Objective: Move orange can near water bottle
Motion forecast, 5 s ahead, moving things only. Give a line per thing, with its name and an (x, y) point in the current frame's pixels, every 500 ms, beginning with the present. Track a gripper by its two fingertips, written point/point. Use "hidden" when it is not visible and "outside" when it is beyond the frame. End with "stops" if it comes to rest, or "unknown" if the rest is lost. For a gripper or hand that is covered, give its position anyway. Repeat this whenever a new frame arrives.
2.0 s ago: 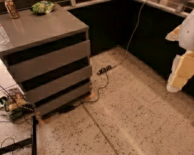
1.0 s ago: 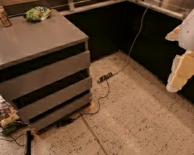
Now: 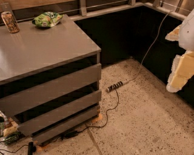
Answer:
green chip bag: (48, 20) (69, 21) (69, 25) (67, 30) (69, 34) (73, 37) (101, 38) (113, 38) (110, 38) (122, 38) (122, 38)
clear water bottle: hidden (5, 56) (1, 70) (1, 90) hidden hidden hidden (21, 77) (18, 78) (29, 73) (29, 73)
robot gripper: (172, 90)/(166, 38) (172, 90)/(166, 38) (172, 90)/(166, 38) (172, 90)/(166, 38) (171, 90)/(166, 38) (171, 90)/(166, 38) (172, 90)/(166, 37) (172, 90)/(166, 37) (172, 89)/(166, 37) (170, 86)/(165, 34) (166, 77)/(162, 26)

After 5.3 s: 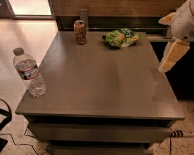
robot gripper: (163, 71)/(159, 21) (158, 67)/(155, 19) (152, 63)/(149, 16) (148, 58)/(146, 15) (144, 53)/(143, 13) (141, 49)/(141, 12) (137, 48)/(139, 13) (133, 47)/(137, 15) (127, 47)/(131, 18) (122, 48)/(125, 21) (119, 48)/(121, 25)

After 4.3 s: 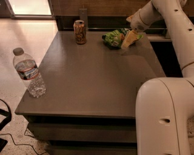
green chip bag: (122, 38) (122, 38) (121, 39) (120, 37) (120, 36) (120, 34) (121, 29) (122, 24) (107, 33) (84, 49) (70, 73)
robot gripper: (123, 48)/(127, 19) (120, 48)/(123, 24) (118, 46)/(119, 28) (117, 42)/(119, 29) (117, 39)/(119, 29) (118, 37)/(120, 26) (120, 32)/(122, 19) (122, 28)/(125, 13) (107, 37)/(109, 22) (83, 53)/(85, 38) (66, 77)/(69, 62)

